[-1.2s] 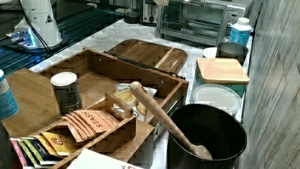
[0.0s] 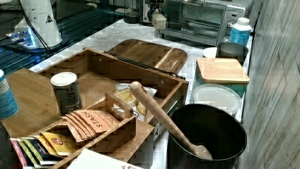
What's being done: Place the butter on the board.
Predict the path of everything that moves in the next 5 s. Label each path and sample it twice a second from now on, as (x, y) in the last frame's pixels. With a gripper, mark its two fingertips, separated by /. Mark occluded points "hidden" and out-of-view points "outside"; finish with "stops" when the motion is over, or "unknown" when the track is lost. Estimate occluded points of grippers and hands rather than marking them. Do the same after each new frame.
pale butter stick: (158, 20) (150, 28) (142, 36) (138, 40) (137, 43) stops
black robot gripper: (150, 20)/(162, 18) (143, 28)/(154, 26) (135, 36)/(146, 34) (132, 41)/(142, 40) (132, 43)/(142, 42) (131, 45)/(142, 44) (129, 43)/(145, 42) (127, 40)/(148, 41) (128, 40)/(150, 40) stops

